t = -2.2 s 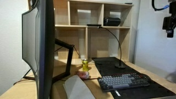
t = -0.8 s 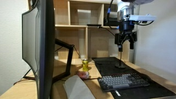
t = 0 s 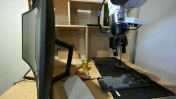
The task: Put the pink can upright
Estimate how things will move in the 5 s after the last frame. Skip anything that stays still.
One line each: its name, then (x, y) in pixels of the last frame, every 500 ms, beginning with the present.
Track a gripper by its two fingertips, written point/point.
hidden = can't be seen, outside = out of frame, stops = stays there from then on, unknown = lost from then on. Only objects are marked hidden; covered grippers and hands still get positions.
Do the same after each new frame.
gripper: (123, 52)/(116, 55) (116, 52)/(111, 57) (121, 54)/(119, 60) (104, 53)/(101, 57) (100, 52)/(96, 56) (91, 58)/(89, 61) (86, 60)/(84, 64) (84, 62)/(81, 66) (83, 62)/(80, 66) (82, 60)/(79, 64) (81, 61)/(77, 65)

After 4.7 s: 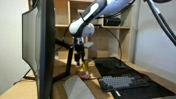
pink can: (82, 75) (82, 75) (82, 75) (82, 75) (82, 72) (81, 70) (81, 67) (81, 66) (81, 67) (82, 69) (83, 70)
white paper towel: (79, 90) (79, 90) (79, 90) (78, 90) (79, 89) (80, 88) (81, 87) (82, 86) (82, 86) (81, 87) (80, 88)
gripper: (82, 61)/(79, 65) (81, 62)/(77, 65) (82, 67)/(77, 71) (80, 72)/(76, 77) (80, 74)/(77, 78) (76, 71)/(73, 76) (79, 64)/(77, 68) (77, 64)/(77, 67) (78, 68)/(78, 71) (79, 69)/(80, 71) (78, 67)/(79, 70)

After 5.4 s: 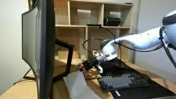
pink can: (83, 70) (83, 70) (84, 70) (84, 71) (83, 74) stops
gripper: (78, 67)/(80, 71) (79, 67)/(80, 70) (79, 68)/(80, 71) (80, 69)/(82, 72) (79, 70)/(80, 74) (74, 65)/(72, 70) (75, 61)/(73, 66) (81, 55)/(79, 61) (85, 63)/(83, 67) (78, 61)/(77, 67) (80, 63)/(80, 69)

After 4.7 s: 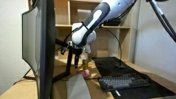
gripper: (77, 62)/(76, 67) (80, 63)/(80, 68) (79, 65)/(80, 69) (82, 64)/(83, 68) (79, 65)/(80, 69) (75, 66)/(76, 71) (74, 66)/(75, 72) (78, 68)/(79, 73) (87, 70)/(88, 76) (83, 70)/(84, 75) (83, 69)/(84, 75)

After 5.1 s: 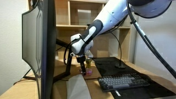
pink can: (86, 72) (86, 72) (86, 72) (86, 72) (86, 72) (86, 72) (85, 72) (85, 71) (85, 71) (84, 72) (79, 72)
gripper: (83, 69)/(85, 74) (85, 70)/(87, 75) (84, 70)/(86, 75) (85, 71)/(86, 75) (85, 70)/(86, 76) (84, 71)/(86, 76) (83, 71)/(85, 76) (84, 70)/(87, 75) (84, 71)/(86, 76) (83, 72)/(85, 76) (77, 75)/(78, 78)

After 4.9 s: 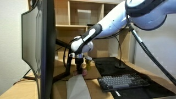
pink can: (80, 73) (71, 69) (81, 65) (86, 63) (86, 64) (86, 66) (85, 67) (85, 68) stops
gripper: (78, 74)/(80, 77) (68, 71)/(68, 74) (78, 64)/(77, 68) (83, 61)/(83, 65) (81, 64)/(81, 67) (82, 65)/(83, 68) (82, 66)/(83, 70) (80, 68)/(80, 72) (82, 67)/(83, 70) stops

